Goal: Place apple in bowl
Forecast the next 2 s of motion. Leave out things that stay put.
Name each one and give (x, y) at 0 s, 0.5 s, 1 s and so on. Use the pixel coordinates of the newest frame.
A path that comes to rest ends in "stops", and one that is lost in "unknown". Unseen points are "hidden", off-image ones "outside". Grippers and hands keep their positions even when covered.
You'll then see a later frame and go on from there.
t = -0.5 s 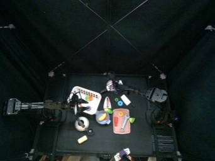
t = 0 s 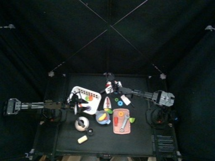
red apple: (109, 86) (106, 98) (103, 109) (102, 114) (101, 116)
robot's right gripper: (108, 88) (102, 107) (103, 113) stops

